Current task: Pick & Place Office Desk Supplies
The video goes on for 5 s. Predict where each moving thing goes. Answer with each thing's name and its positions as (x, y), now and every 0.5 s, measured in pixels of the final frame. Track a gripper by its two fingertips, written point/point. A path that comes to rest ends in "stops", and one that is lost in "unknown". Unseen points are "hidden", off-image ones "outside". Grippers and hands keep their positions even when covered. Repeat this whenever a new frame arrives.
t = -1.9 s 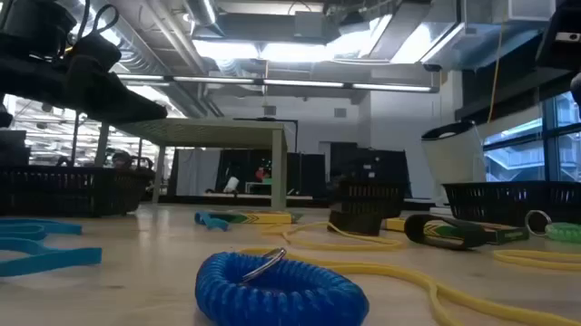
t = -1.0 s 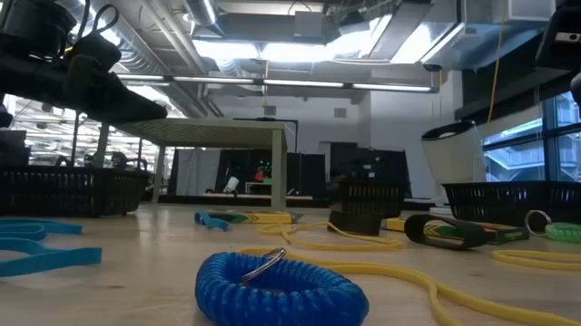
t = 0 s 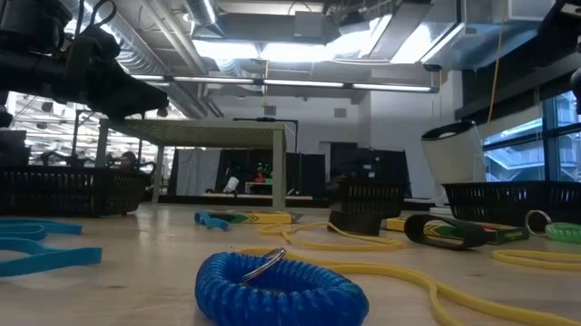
robot's left gripper: (169, 105)/(168, 100) (169, 105)/(168, 98) (169, 105)/(168, 98) (170, 107)/(170, 100) (170, 107)/(170, 100) (170, 104)/(170, 98) (175, 63)/(174, 54) (207, 46)/(205, 37) (254, 51)/(252, 42) (281, 83)/(278, 73) (279, 121)/(276, 116)
robot's right gripper: outside outside outside (474, 42)/(451, 66) (448, 62)/(445, 93) (448, 60)/(444, 93) (452, 46)/(446, 77) (435, 37)/(433, 63) (405, 49)/(401, 79) (411, 77)/(408, 111) (376, 101)/(388, 138)

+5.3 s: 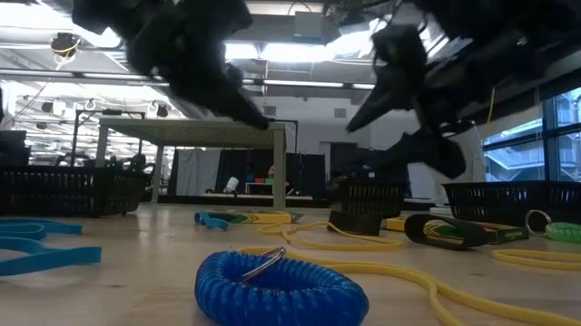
yellow Crayola crayon box: (248, 217) (248, 217) (251, 217) (255, 217) (256, 217) (258, 217) (257, 210) (252, 198) (337, 170) (428, 141) (520, 112)
robot's left gripper: (265, 130)/(258, 129) (212, 182)/(205, 191) (202, 215)/(194, 229) (217, 209)/(211, 223) (218, 209)/(211, 222) (219, 209)/(213, 222) (219, 207)/(213, 220) (229, 127)/(224, 126) (233, 71)/(230, 62) (235, 69)/(232, 60) (238, 65)/(236, 56)
robot's right gripper: (345, 134)/(366, 170) (285, 161)/(312, 192) (289, 179)/(319, 204) (293, 182)/(323, 205) (283, 200)/(312, 223) (296, 212)/(305, 219) (300, 214)/(300, 214) (294, 181)/(294, 181) (318, 97)/(318, 97) (413, 79)/(413, 79) (520, 64)/(520, 64)

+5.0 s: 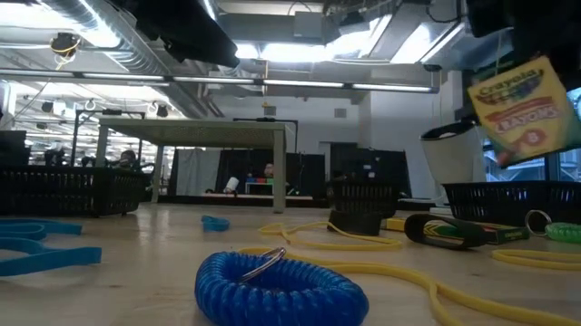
yellow Crayola crayon box: (526, 110) (518, 128) (510, 145) (506, 158) (510, 169) (518, 178) (519, 180) (507, 183) (497, 190) stops
robot's left gripper: (239, 64)/(237, 56) (248, 51)/(247, 43) (248, 51)/(247, 43) (248, 51)/(247, 43) (248, 51)/(247, 43) (248, 52)/(247, 44) (247, 52)/(246, 45) (247, 53)/(247, 44) stops
robot's right gripper: (525, 64)/(525, 64) (531, 91)/(531, 91) (515, 107)/(515, 107) (505, 119)/(505, 119) (511, 133)/(511, 133) (510, 144)/(511, 143) (505, 145)/(512, 143) (475, 105)/(488, 109) (529, 76)/(536, 93) outside outside

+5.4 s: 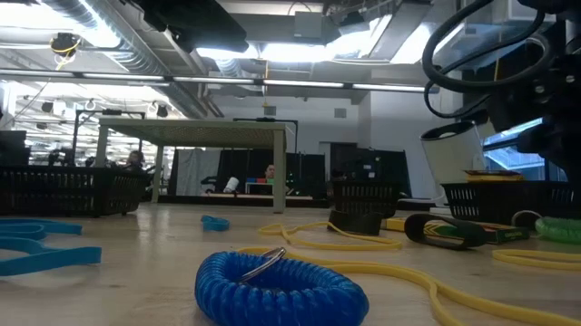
green coil keychain: (557, 229) (557, 230) (558, 231) (548, 212) (475, 111) (399, 14) hidden hidden hidden (234, 66) hidden
robot's left gripper: (247, 50)/(245, 40) (248, 49)/(245, 41) (247, 49)/(245, 40) (247, 50)/(245, 40) (277, 13)/outside outside outside outside outside (260, 58)/(260, 57) (121, 128)/(121, 129)
robot's right gripper: outside outside outside/(578, 246) outside (461, 107)/(461, 107) outside outside outside outside outside/(400, 21) (426, 39)/(416, 62)

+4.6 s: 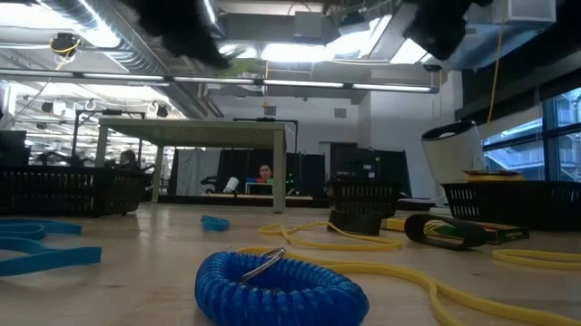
black strap loop: (445, 232) (445, 232) (445, 232) (445, 232) (445, 232) (445, 232) (442, 222) (416, 167) (362, 124) (362, 162) (361, 169)
robot's left gripper: (224, 75)/(224, 74) (111, 138)/(111, 139) (96, 149)/(96, 153) (161, 102)/(160, 99) (192, 91)/(192, 85) (191, 92)/(190, 85) (190, 91)/(188, 84) (191, 90)/(190, 84) (214, 73)/(216, 69) (220, 66)/(223, 61) (218, 68)/(220, 60)
robot's right gripper: (419, 9)/(406, 40) (426, 39)/(416, 62) (426, 40)/(416, 62) (418, 78)/(410, 96) (442, 200)/(445, 209) (426, 211)/(433, 222) (435, 235)/(437, 240) (394, 163)/(394, 164) (352, 132)/(352, 132) (356, 167)/(357, 167) (351, 167)/(361, 167)

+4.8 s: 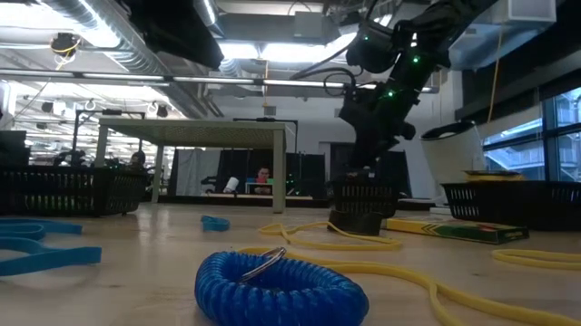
blue rubber band: (215, 223) (215, 223) (215, 223) (215, 223) (222, 217) (246, 187) hidden hidden hidden hidden hidden
robot's left gripper: (219, 67)/(222, 60) (214, 75)/(214, 69) (237, 134)/(230, 132) (219, 217)/(198, 223) (208, 235)/(201, 237) (262, 152)/(262, 152) (308, 8)/(308, 8) outside outside outside outside
robot's right gripper: (353, 167)/(360, 167) (351, 156)/(361, 160) (360, 121)/(367, 132) (378, 100)/(383, 115) (377, 97)/(383, 111) (375, 97)/(382, 111) (332, 34)/(328, 43) outside/(317, 4) outside outside outside

